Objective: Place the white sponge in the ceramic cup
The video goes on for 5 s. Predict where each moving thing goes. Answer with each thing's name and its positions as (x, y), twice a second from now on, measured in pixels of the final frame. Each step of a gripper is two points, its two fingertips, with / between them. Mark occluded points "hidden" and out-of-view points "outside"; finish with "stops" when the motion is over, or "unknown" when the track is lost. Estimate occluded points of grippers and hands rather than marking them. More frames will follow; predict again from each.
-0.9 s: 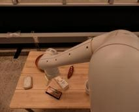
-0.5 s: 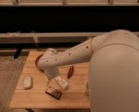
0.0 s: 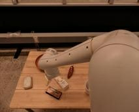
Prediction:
white sponge: (28, 83) (28, 83) (28, 83) (28, 83) (28, 83) (28, 83) (28, 83) (28, 83) (27, 83) (28, 82) (35, 79)
robot's right gripper: (47, 86)/(60, 76) (47, 86)/(60, 76) (47, 86)/(60, 76) (42, 87)/(55, 76) (27, 86)/(41, 76) (19, 88)/(33, 78) (15, 92)/(30, 82) (18, 88)/(32, 79) (20, 87)/(32, 80) (25, 84)/(29, 82) (31, 79)/(32, 79)

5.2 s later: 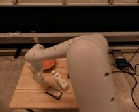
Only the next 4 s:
white sponge: (38, 77) (50, 70) (66, 67) (79, 69) (85, 73) (88, 78) (90, 81) (90, 83) (92, 88)
robot's right gripper: (35, 77)/(36, 77) (48, 70)/(49, 69) (64, 66)/(64, 65) (76, 67)/(77, 66) (84, 72)/(84, 72) (85, 78)/(89, 74) (83, 83)/(91, 75) (83, 82)/(92, 74) (83, 80)/(91, 70)

